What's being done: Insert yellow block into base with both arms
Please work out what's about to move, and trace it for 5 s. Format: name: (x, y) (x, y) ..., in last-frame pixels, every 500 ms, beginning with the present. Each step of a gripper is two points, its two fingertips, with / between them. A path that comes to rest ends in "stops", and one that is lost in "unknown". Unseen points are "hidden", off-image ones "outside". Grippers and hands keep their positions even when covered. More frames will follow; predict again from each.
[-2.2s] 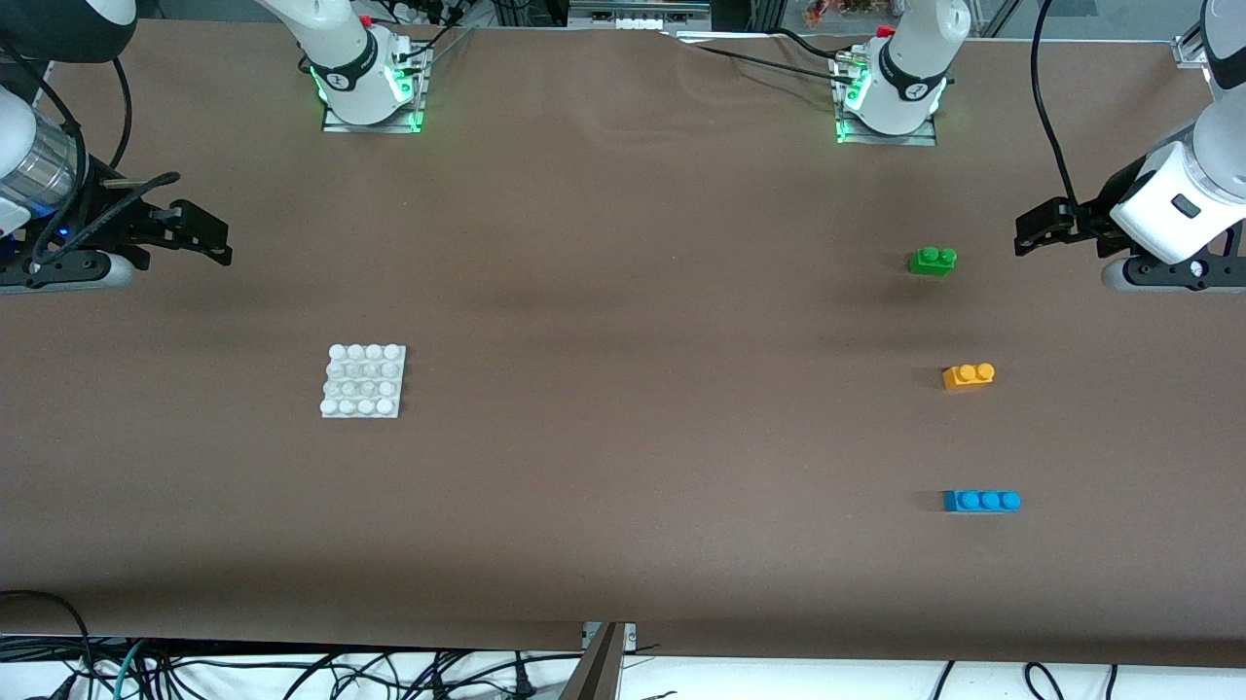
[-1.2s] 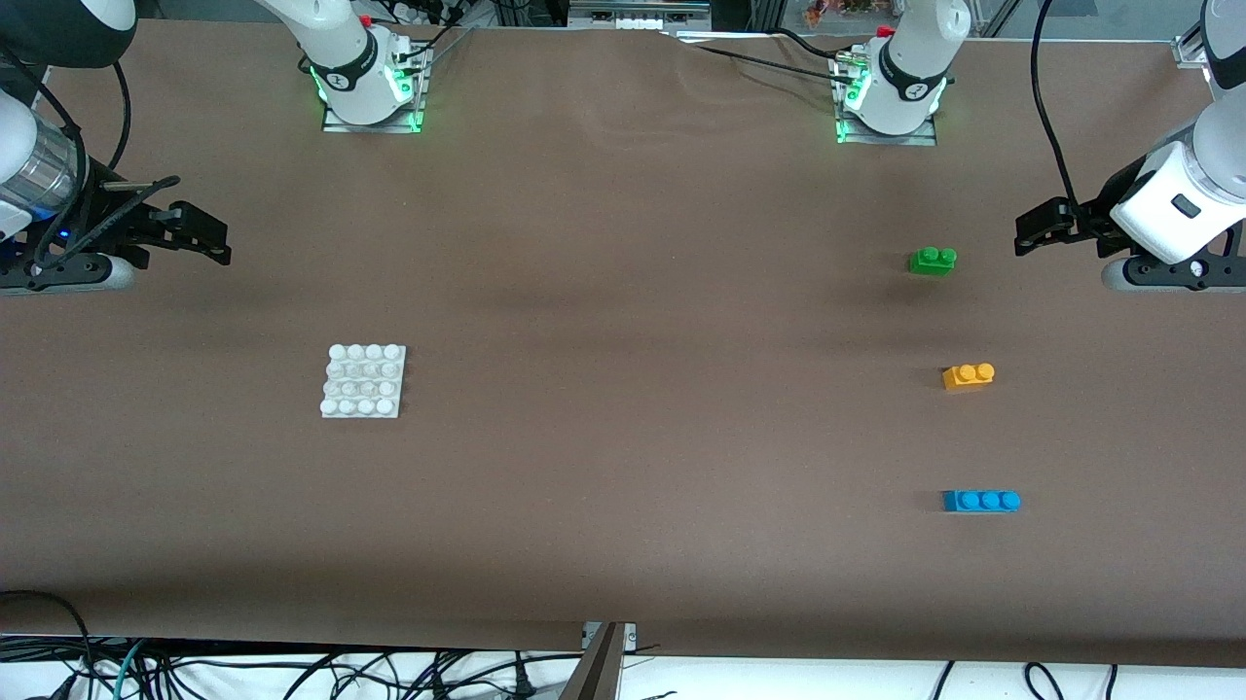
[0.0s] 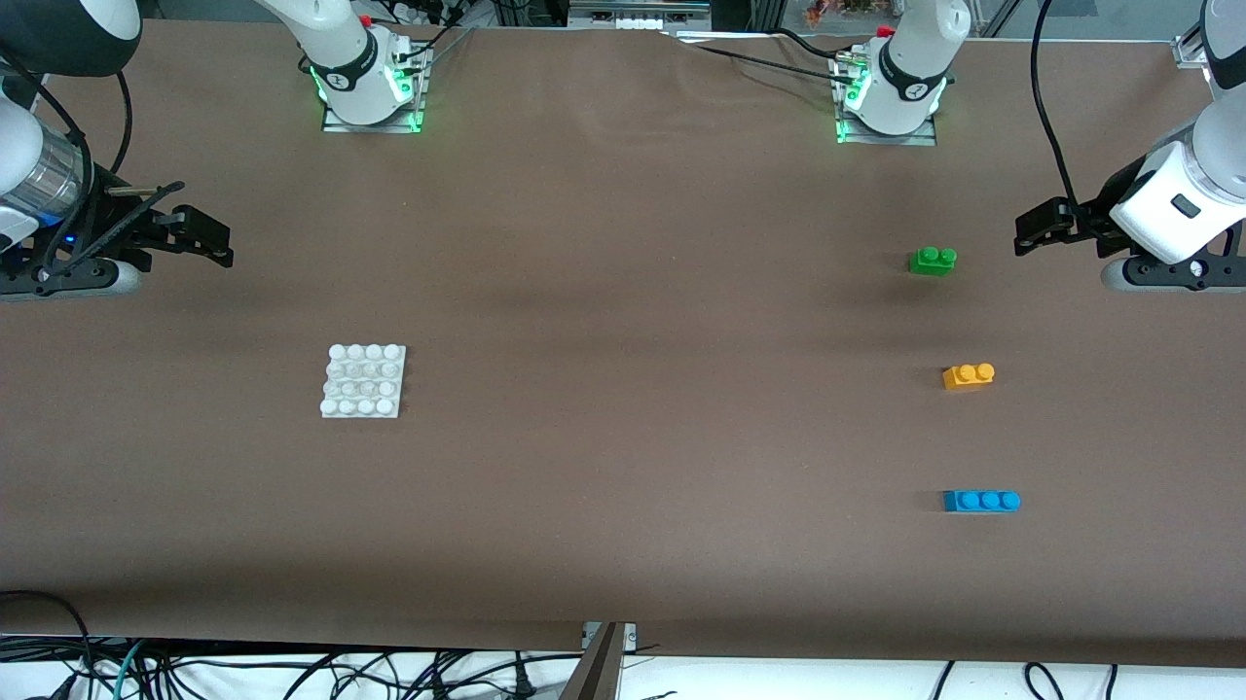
white studded base: (364, 381) (364, 381) (364, 381) (364, 381) (364, 381) (364, 381) (364, 381) (364, 381) (363, 382) (373, 384) (405, 383)
robot's right gripper: (152, 264)/(226, 260) (146, 264)/(221, 261) (148, 265)/(222, 261) (155, 273)/(228, 269) (176, 305)/(246, 302) (256, 374)/(313, 373) (295, 374)/(345, 375) (306, 381)/(354, 382) (312, 383)/(355, 385) (326, 385)/(366, 388) (360, 384)/(400, 387)

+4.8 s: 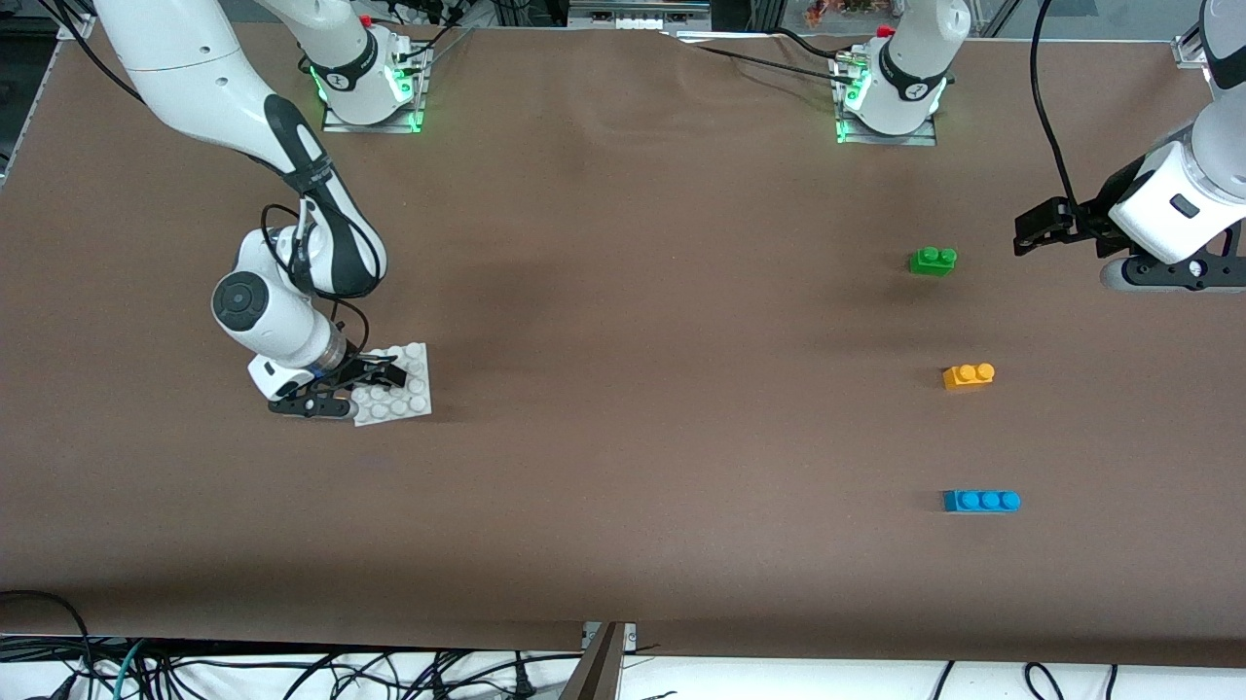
white studded base: (391, 385) (432, 379) (487, 374) (546, 376) (604, 371) (649, 352) (661, 342) stops
robot's right gripper: (351, 385)/(391, 387) (395, 377)/(434, 381) (447, 368)/(486, 374) (511, 368)/(549, 379) (569, 359)/(605, 372) (612, 341)/(649, 352) (625, 331)/(662, 342) (622, 328)/(665, 343) (570, 338)/(620, 358) (381, 351)/(442, 366) (221, 289)/(288, 297)

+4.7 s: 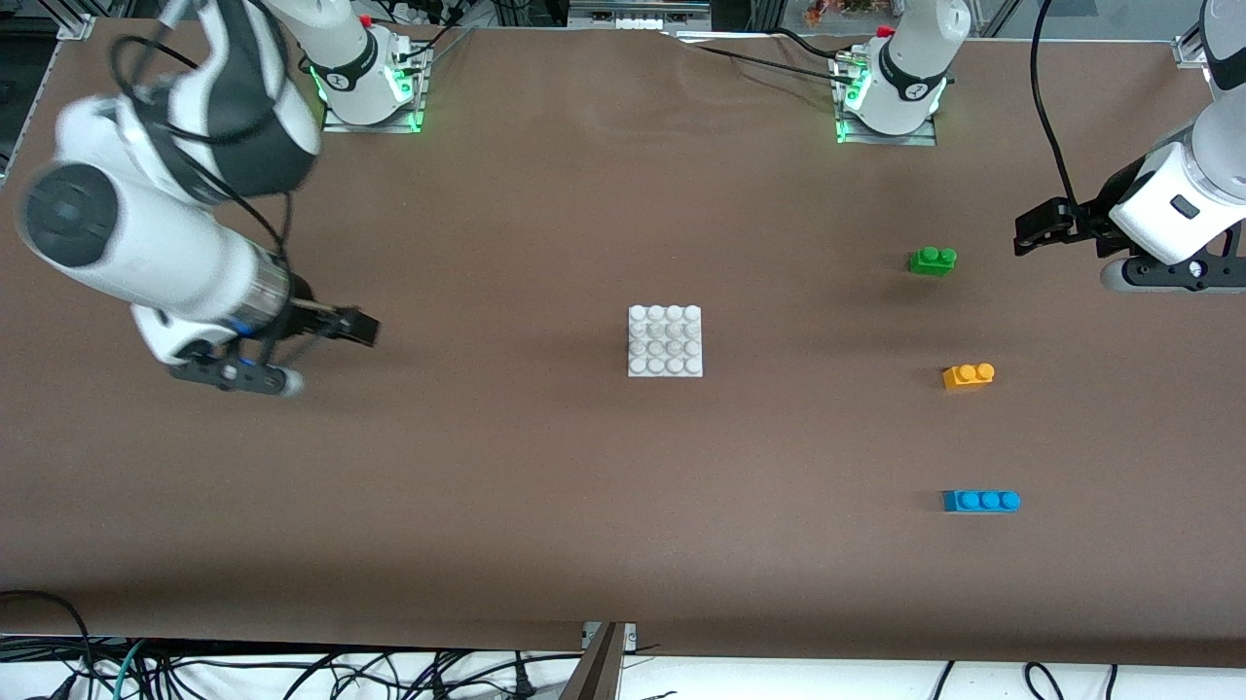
yellow block: (968, 375) (968, 375) (968, 375) (968, 375) (968, 375) (968, 375) (968, 375) (966, 377) (971, 382) (937, 387) hidden
robot's left gripper: (1019, 247)/(1095, 248) (1075, 281)/(1144, 280) (1006, 345)/(1065, 348) (964, 353)/(1018, 356) (956, 362)/(1010, 367) (947, 364)/(999, 369) (942, 367)/(994, 373) (946, 369)/(989, 374) (956, 376)/(990, 380) (956, 385)/(994, 391) (806, 361)/(844, 367)
robot's right gripper: (306, 328)/(370, 339) (148, 266)/(221, 270) (114, 244)/(192, 242) (107, 251)/(185, 250) (101, 253)/(181, 250) (94, 250)/(170, 250) (98, 252)/(172, 252) (101, 254)/(175, 254) stops

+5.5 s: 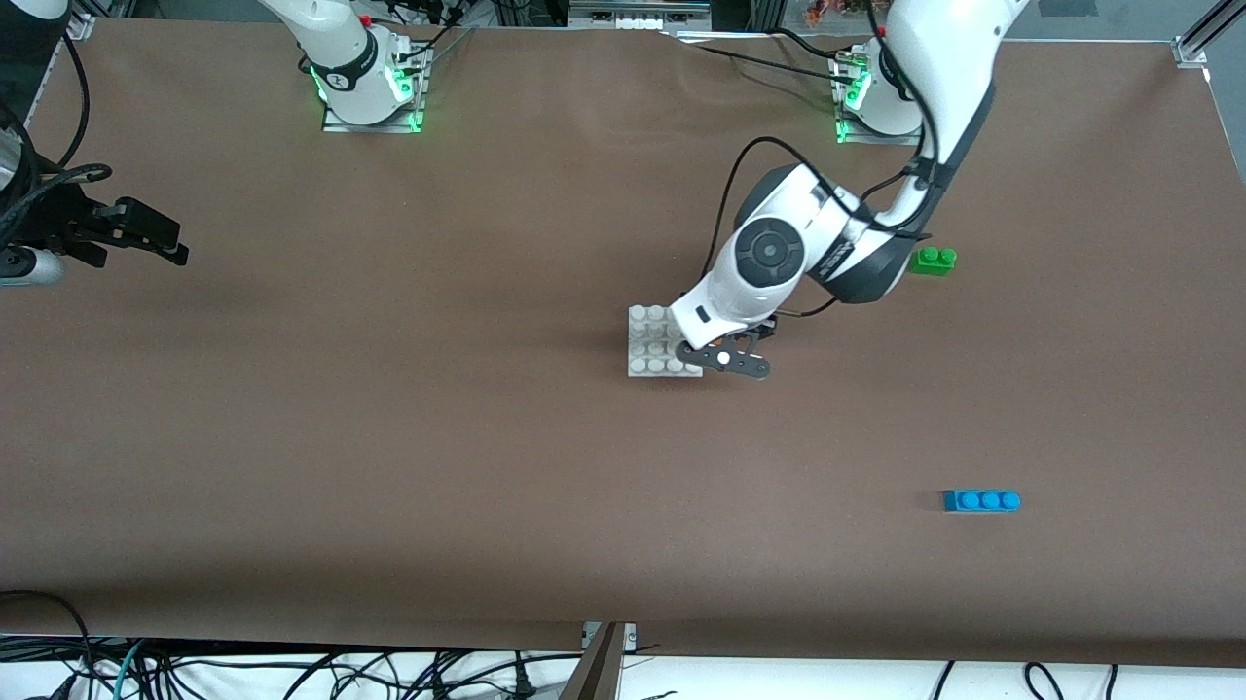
robot's left gripper: (698, 322)/(733, 330) (674, 315)/(708, 323) (652, 315)/(685, 324) (647, 310)/(679, 318) (652, 316)/(685, 324) (651, 316)/(683, 324) (647, 313)/(687, 324) (651, 306)/(704, 314) (756, 280)/(824, 277) (866, 242)/(943, 239) (982, 263)/(1054, 271)

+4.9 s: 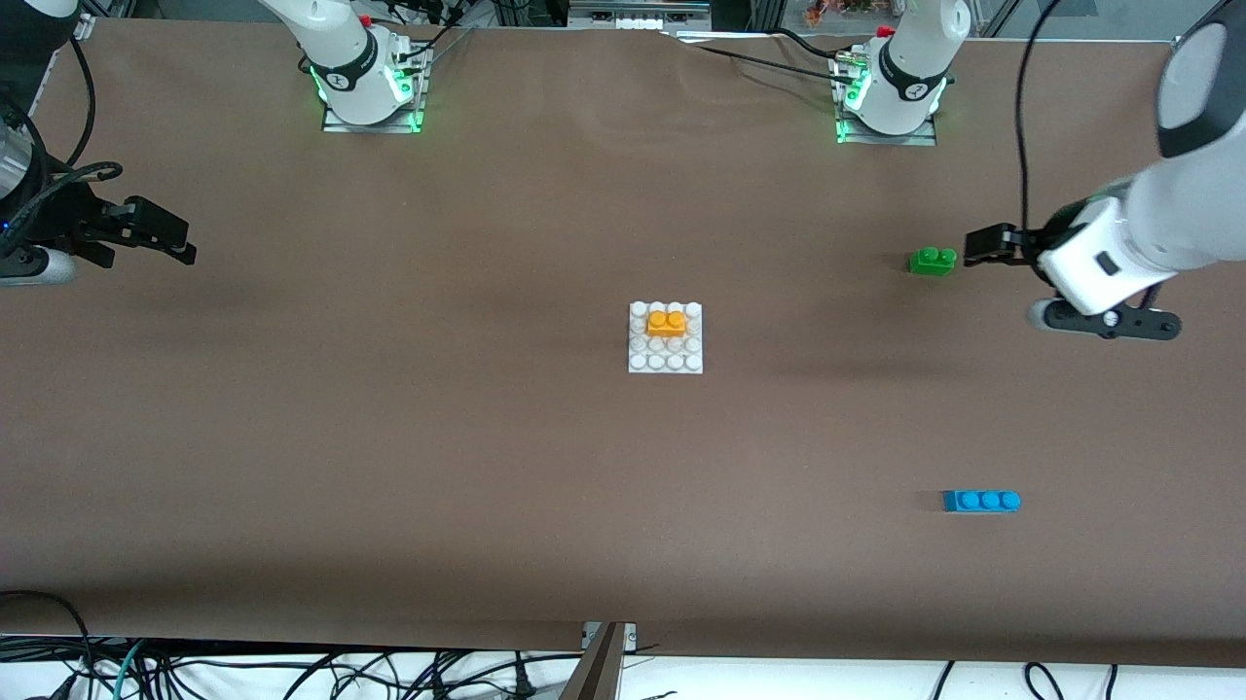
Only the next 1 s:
robot's left gripper: (971, 258)/(1043, 266) (992, 251)/(1067, 258) (987, 243)/(1062, 246)

